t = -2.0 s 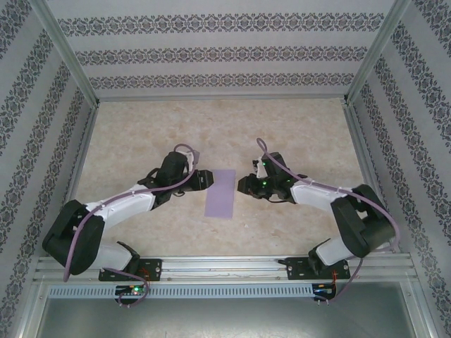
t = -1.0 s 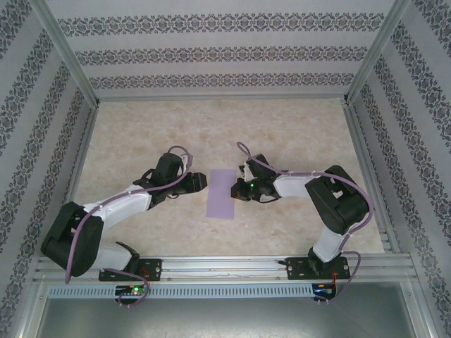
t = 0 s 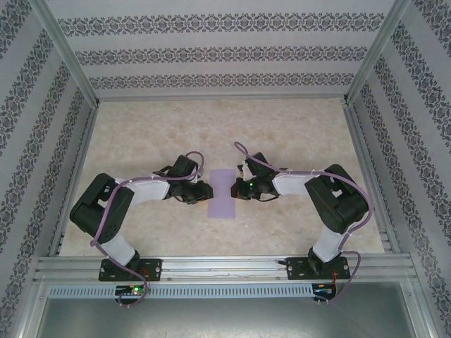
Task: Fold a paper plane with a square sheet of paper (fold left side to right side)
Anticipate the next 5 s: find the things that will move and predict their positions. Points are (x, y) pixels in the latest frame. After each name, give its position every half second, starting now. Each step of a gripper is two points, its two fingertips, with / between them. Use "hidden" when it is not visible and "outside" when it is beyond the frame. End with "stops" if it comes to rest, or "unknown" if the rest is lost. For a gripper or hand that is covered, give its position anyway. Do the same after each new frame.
robot's right gripper: (232, 195)/(232, 195) (232, 195)/(232, 195) (232, 195)/(232, 195) (232, 195)/(232, 195) (232, 193)/(232, 193) (232, 193)/(232, 193) (232, 193)/(232, 193) (232, 193)/(232, 193) (234, 183)/(241, 182) (224, 221)/(235, 209) (217, 215)/(224, 205)

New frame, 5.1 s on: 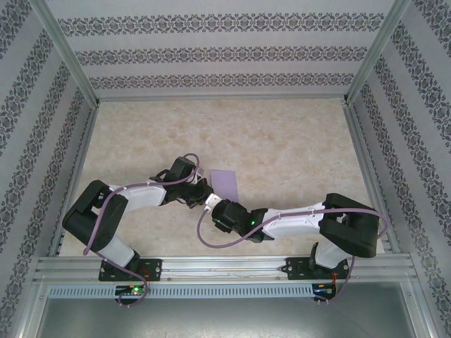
robot's left gripper: (215, 198)/(215, 198) (210, 197)/(213, 195) (207, 185)/(210, 184) (218, 189)/(219, 189) stops
robot's right gripper: (217, 214)/(223, 206) (219, 213)/(219, 213) (217, 216)/(217, 216) (218, 217)/(218, 217) (222, 214)/(222, 214) (225, 210)/(225, 210) (229, 208)/(229, 208) stops

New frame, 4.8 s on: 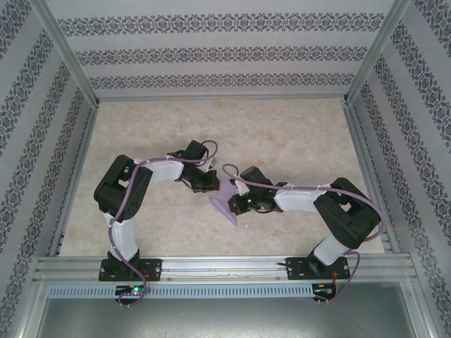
robot's left gripper: (218, 190)/(218, 190) (217, 190)/(219, 190) (218, 190)/(219, 190) (218, 190)/(219, 190) (218, 190)/(219, 190) (217, 190)/(219, 189) (211, 175)/(213, 175) (216, 197)/(217, 197) (221, 201)/(222, 201) stops

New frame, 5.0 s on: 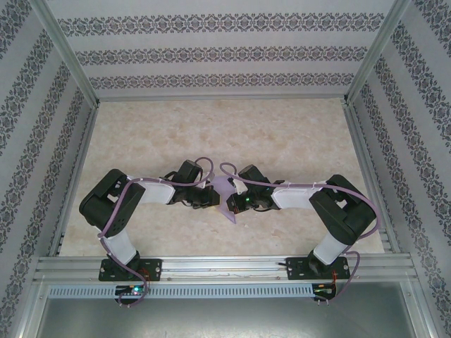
robot's right gripper: (229, 206)/(229, 206) (231, 202)/(235, 202) (227, 210)/(227, 210) (227, 218)/(227, 218) stops

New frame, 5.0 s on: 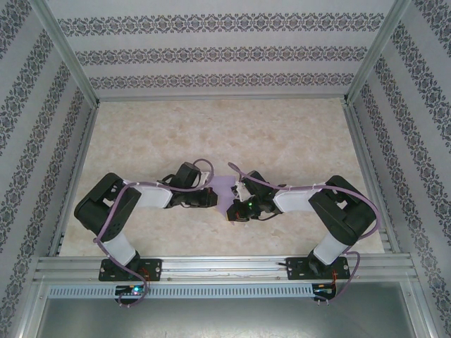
robot's left gripper: (217, 202)/(217, 202) (209, 193)/(209, 193) (215, 195)/(216, 195) (218, 204)/(219, 204) (218, 204)/(218, 204) (218, 204)/(218, 204) (219, 204)/(219, 204) (219, 203)/(219, 203) (220, 202)/(220, 202) (221, 198)/(224, 197) (206, 174)/(213, 173)
robot's right gripper: (228, 220)/(228, 220) (228, 220)/(228, 220) (228, 220)/(228, 220) (228, 219)/(228, 219) (226, 212)/(226, 212) (221, 214)/(221, 214) (224, 216)/(224, 216) (230, 221)/(230, 221) (241, 218)/(241, 218) (245, 198)/(251, 199) (235, 191)/(242, 189)

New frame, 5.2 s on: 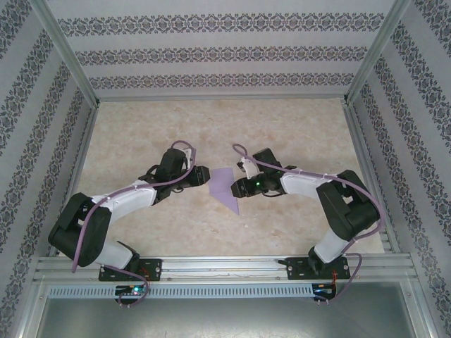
robot's left gripper: (202, 175)/(209, 174) (197, 177)/(204, 175) (203, 184)/(209, 182) (212, 180)/(213, 180) (213, 177)/(213, 177) (213, 178)/(213, 178) (214, 178)/(214, 178) (214, 178)/(214, 178) (213, 179)/(214, 178) (205, 175)/(209, 173) (190, 176)/(194, 174)
robot's right gripper: (232, 192)/(238, 190) (232, 192)/(232, 192) (234, 189)/(234, 189) (234, 189)/(234, 189) (240, 185)/(245, 184) (227, 205)/(235, 201) (223, 204)/(232, 199) (224, 205)/(232, 200) (226, 204)/(230, 201) stops

